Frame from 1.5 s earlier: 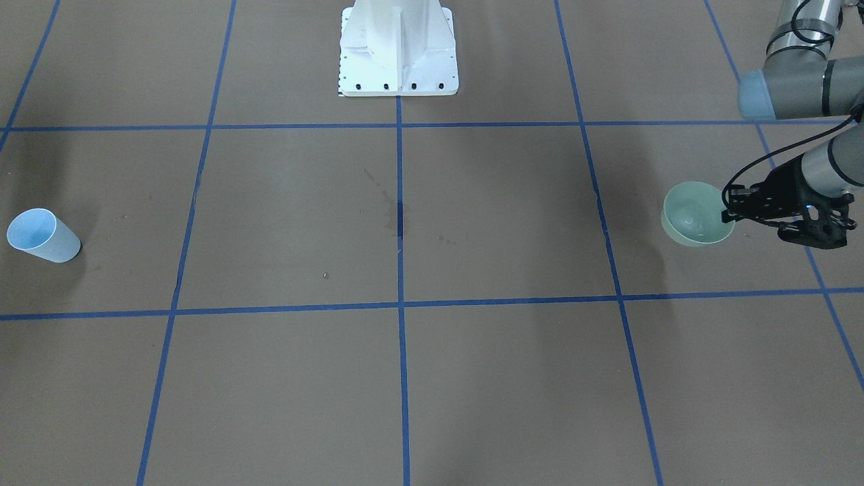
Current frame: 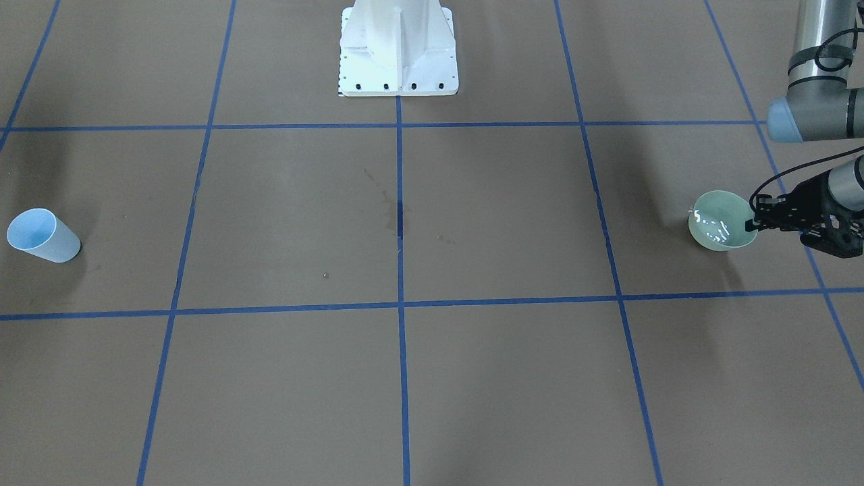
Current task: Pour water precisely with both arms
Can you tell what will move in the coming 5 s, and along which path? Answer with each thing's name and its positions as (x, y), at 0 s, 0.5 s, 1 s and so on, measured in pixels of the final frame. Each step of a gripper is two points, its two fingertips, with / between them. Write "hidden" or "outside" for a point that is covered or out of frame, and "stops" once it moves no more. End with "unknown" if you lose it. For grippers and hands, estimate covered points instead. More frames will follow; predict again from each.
robot's left gripper: (747, 230)/(746, 229) (757, 234)/(729, 225) (800, 232)/(761, 217) outside outside outside outside outside stops

